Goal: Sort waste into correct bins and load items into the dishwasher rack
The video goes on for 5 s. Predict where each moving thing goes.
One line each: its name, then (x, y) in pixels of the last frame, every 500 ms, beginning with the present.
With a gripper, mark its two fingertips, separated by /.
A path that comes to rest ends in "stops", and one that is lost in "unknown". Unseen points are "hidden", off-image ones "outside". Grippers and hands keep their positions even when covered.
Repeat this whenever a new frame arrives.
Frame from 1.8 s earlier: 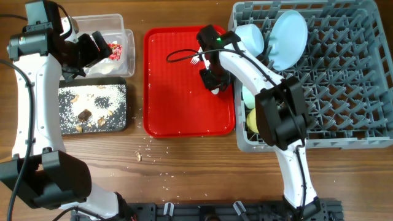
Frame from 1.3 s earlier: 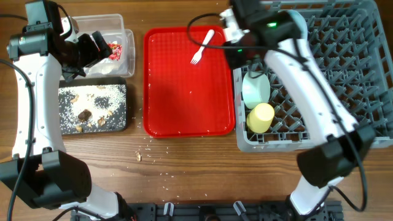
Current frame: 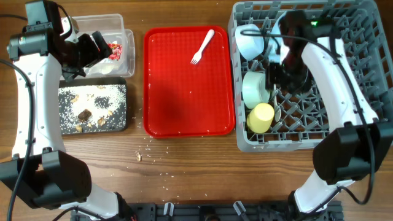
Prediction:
white plastic fork: (202, 47) (202, 47) (202, 47) hidden hidden (197, 52) (197, 58) (198, 61) (198, 61) (198, 61) (196, 65)
robot's right gripper: (268, 88)/(289, 89) (202, 29)/(219, 27) (190, 44)/(203, 46) (193, 59)/(203, 63) (196, 61)/(200, 62) (197, 64)/(198, 64) (195, 75)/(196, 75) (195, 56)/(206, 58) (191, 63)/(202, 66) (194, 63)/(199, 65) (193, 65)/(193, 65)

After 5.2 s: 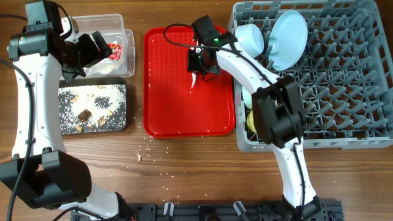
white plastic fork: (195, 66) hidden (289, 98) (284, 103) stops
robot's left gripper: (84, 67)/(111, 50) (84, 67)/(111, 50) (84, 67)/(111, 50) (84, 67)/(111, 50) (84, 67)/(111, 50) (84, 67)/(111, 50) (84, 66)/(111, 50) (84, 67)/(111, 50) (84, 67)/(111, 50) (58, 37)/(93, 28) (78, 99)/(113, 96)
robot's right gripper: (193, 70)/(193, 70) (269, 57)/(270, 57) (288, 93)/(289, 93) (278, 96)/(293, 98) (275, 89)/(307, 103) (282, 59)/(319, 57) (274, 110)/(307, 105) (274, 115)/(306, 110) stops

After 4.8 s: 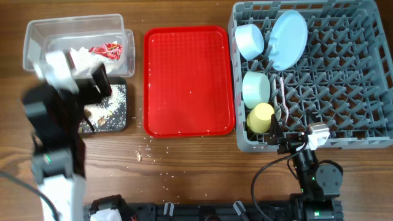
robot's left gripper: (67, 73)/(103, 68) (89, 115)/(122, 112) (90, 116)/(124, 115) (90, 115)/(124, 114) (94, 118)/(127, 117) stops

